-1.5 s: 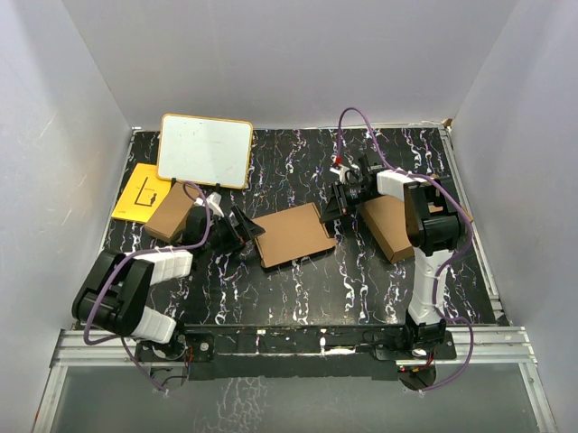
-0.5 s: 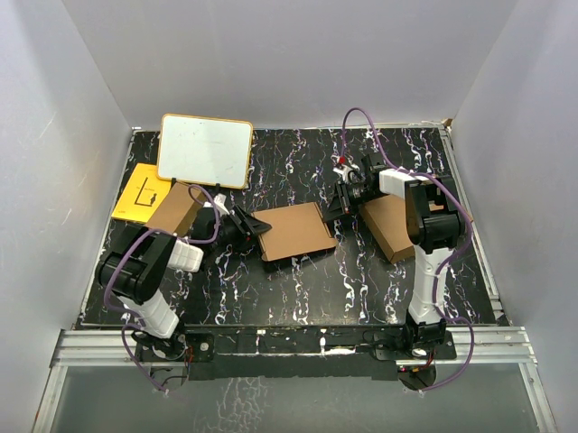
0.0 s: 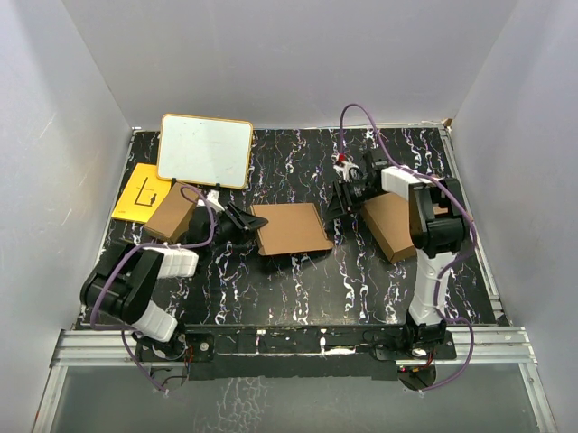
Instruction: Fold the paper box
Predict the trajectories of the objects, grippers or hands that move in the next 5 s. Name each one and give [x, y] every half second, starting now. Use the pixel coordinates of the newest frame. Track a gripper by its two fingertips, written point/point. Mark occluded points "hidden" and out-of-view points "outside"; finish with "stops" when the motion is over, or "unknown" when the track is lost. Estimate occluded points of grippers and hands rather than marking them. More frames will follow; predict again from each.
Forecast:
brown cardboard box with flap: [290, 229] [284, 222] [278, 215] [275, 211] [276, 205] [278, 200] [286, 212] [278, 241] [279, 244] [278, 247] [277, 249]
robot's left gripper: [262, 226]/[266, 220] [254, 217]/[257, 209] [252, 216]/[254, 206] [253, 216]/[254, 206] [253, 219]/[255, 195] [234, 212]/[240, 183] [225, 223]/[245, 208] [224, 242]/[247, 228] [220, 247]/[243, 235] [233, 252]/[238, 250] [248, 235]/[253, 233]
robot's right gripper: [324, 218]/[330, 217] [324, 219]/[326, 193] [292, 241]/[291, 207] [286, 228]/[286, 209] [286, 221]/[288, 209] [297, 205]/[301, 194] [292, 208]/[295, 208] [277, 233]/[286, 240] [300, 221]/[316, 215] [307, 239]/[308, 238] [294, 261]/[295, 258]

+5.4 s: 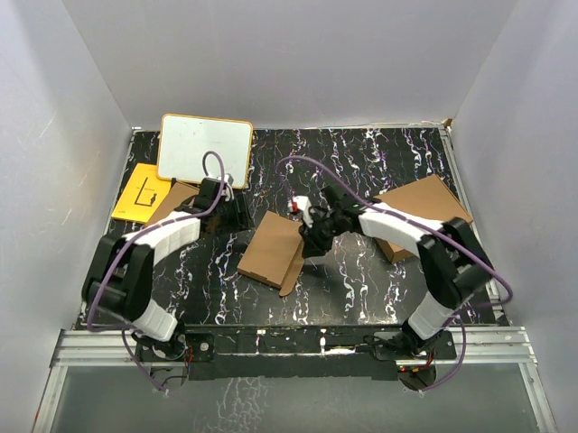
robot's left gripper: [236, 230]/[254, 226] [240, 224]/[264, 222] [241, 223]/[266, 223] [244, 225]/[266, 225] [245, 224]/[266, 224] [246, 224]/[266, 223] [247, 223]/[268, 222] [248, 222]/[268, 222] [250, 221]/[268, 221] stops
robot's right gripper: [302, 256]/[304, 251] [315, 235]/[319, 217] [314, 237]/[316, 224] [314, 232]/[315, 224] [313, 232]/[314, 228] [311, 231]/[312, 227] [309, 230]/[310, 225] [308, 229]/[308, 227] [307, 231]/[307, 229] [306, 232]/[306, 230] [302, 229]/[303, 227]

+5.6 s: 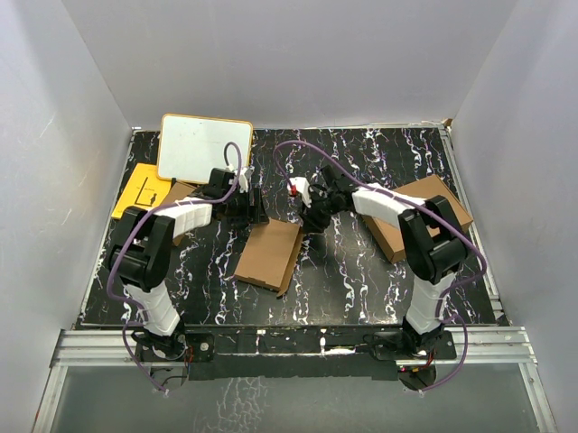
brown cardboard box with flap: [269, 255] [269, 254] [269, 254] [269, 254] [270, 254] [275, 252] [284, 250] [290, 248] stops
robot's left gripper: [249, 221]/[267, 220] [240, 217]/[259, 214] [236, 245]/[242, 243] [233, 277]/[237, 275] [235, 282]/[239, 280] [237, 277]/[241, 275] [245, 253]/[249, 251] [254, 220]/[264, 218] [237, 234]/[250, 229] [241, 259]/[250, 250] [249, 262]/[256, 256]
robot's right gripper: [303, 231]/[305, 223] [314, 250]/[313, 241] [303, 216]/[304, 208] [298, 212]/[299, 210] [299, 215]/[300, 213] [302, 220]/[303, 218] [318, 239]/[319, 236] [330, 251]/[332, 242] [297, 215]/[303, 203] [303, 242]/[305, 221] [302, 237]/[306, 217]

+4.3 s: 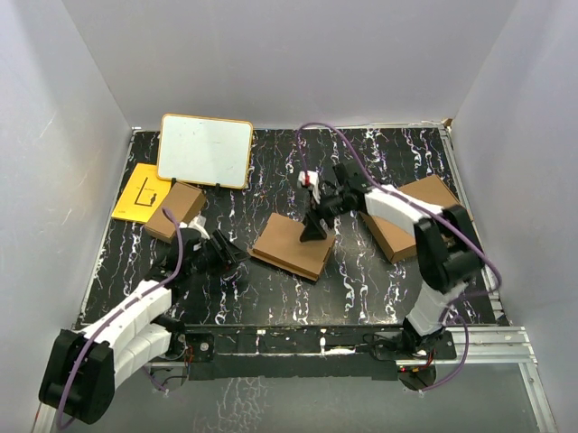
robot's left gripper: [238, 263]/[248, 255] [250, 261]/[257, 254] [247, 261]/[254, 255] [247, 259]/[254, 255] [247, 259]/[254, 255] [245, 257]/[253, 253] [245, 257]/[253, 253] [241, 253]/[249, 249] [237, 259]/[245, 256] stops
robot's right gripper: [300, 239]/[303, 223] [303, 238]/[306, 218] [302, 238]/[305, 218] [301, 239]/[302, 223] [306, 257]/[302, 238] [328, 280]/[315, 256] [318, 273]/[308, 242] [317, 262]/[312, 226] [310, 293]/[309, 259] [309, 289]/[312, 261] [310, 286]/[312, 266]

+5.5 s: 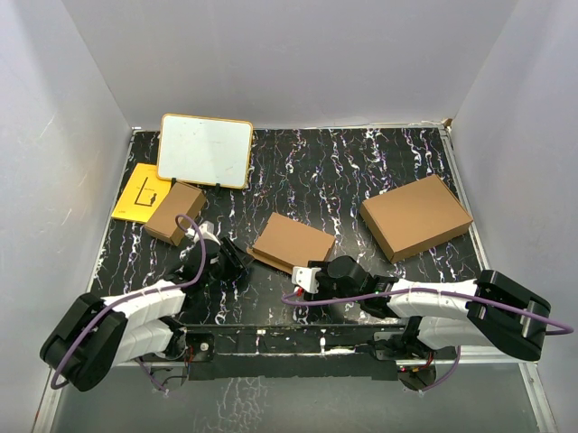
robot's left gripper: [242, 262]/[251, 256] [243, 254]/[251, 249] [245, 252]/[248, 250] [248, 250]/[249, 250] [248, 252]/[249, 251] [248, 253]/[249, 253] stops

